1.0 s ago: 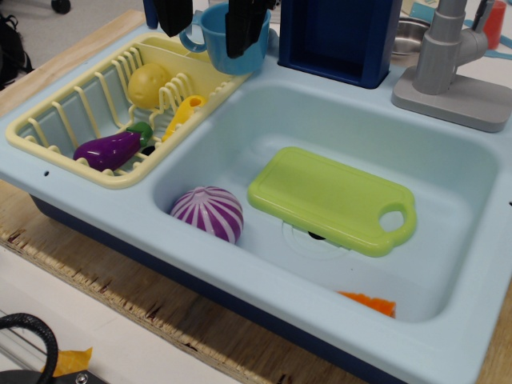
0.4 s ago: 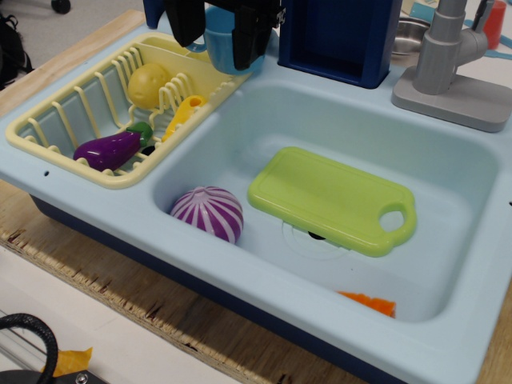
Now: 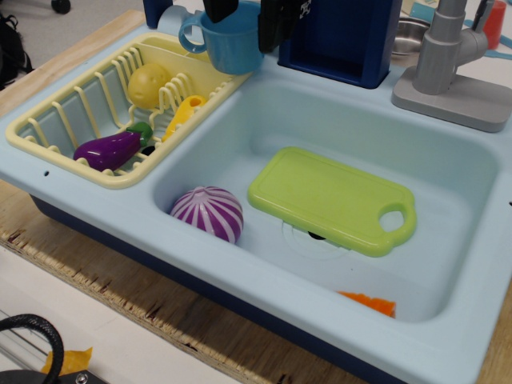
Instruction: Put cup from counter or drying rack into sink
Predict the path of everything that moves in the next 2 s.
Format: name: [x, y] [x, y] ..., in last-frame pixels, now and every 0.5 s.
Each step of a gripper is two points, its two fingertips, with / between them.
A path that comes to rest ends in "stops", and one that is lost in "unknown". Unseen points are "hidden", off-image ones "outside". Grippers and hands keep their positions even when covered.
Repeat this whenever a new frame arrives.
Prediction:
blue plastic cup: [231, 38] [231, 38] [232, 40] [238, 56] [264, 101]
black robot gripper: [216, 22]/[266, 52] [221, 42]/[268, 72] [232, 61]/[265, 85] [253, 78]/[271, 92] [286, 118]/[301, 128]

